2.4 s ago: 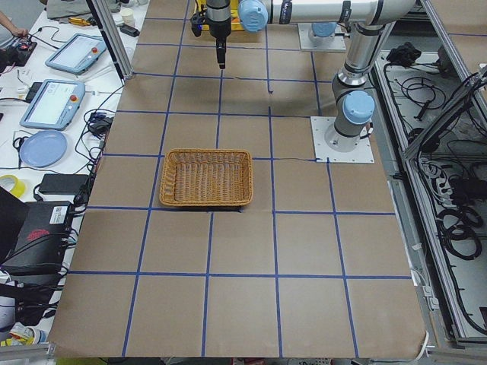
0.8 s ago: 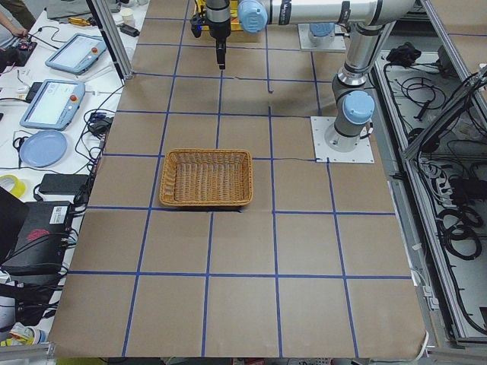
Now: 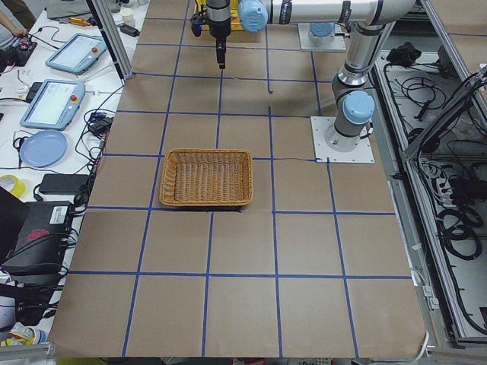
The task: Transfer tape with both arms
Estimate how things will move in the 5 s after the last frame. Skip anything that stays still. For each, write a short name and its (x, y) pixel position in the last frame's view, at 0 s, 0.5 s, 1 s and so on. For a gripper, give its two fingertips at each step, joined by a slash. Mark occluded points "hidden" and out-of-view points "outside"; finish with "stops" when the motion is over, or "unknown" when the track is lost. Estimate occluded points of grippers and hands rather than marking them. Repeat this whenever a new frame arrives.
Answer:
yellow tape roll: hidden hidden (230, 38) (235, 51) (241, 68) (246, 82) stops
left gripper: (221, 69)/(221, 65) (221, 70)/(221, 66) (221, 70)/(221, 66) (222, 70)/(222, 66) (222, 70)/(222, 66) (223, 70)/(223, 66) (229, 71)/(229, 67) (234, 72)/(234, 67) (239, 73)/(239, 69) (241, 81)/(241, 76) (244, 89)/(244, 83)
right gripper: outside outside (231, 44)/(231, 41) (236, 57)/(236, 54) (243, 74)/(242, 71) (248, 87)/(247, 84) outside outside outside outside outside

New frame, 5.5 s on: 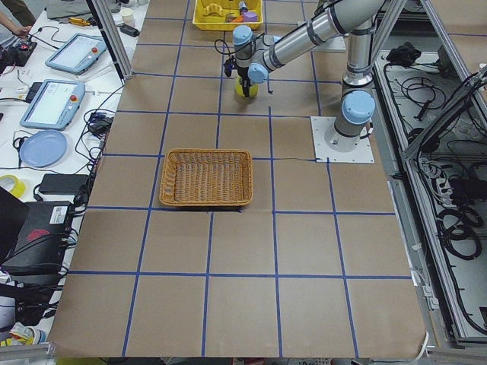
yellow tape roll: (246, 85) (244, 89) (235, 103) (231, 119) (234, 147) (227, 167) (216, 176) (212, 178) stops
left gripper: (247, 97)/(247, 90) (242, 97)/(242, 93) (232, 111)/(233, 108) (227, 128)/(228, 124) (227, 157)/(229, 153) (220, 178)/(222, 173) (208, 184)/(211, 179) (201, 179)/(205, 174) (204, 160)/(207, 154) (218, 120)/(219, 114) (231, 80)/(232, 74)

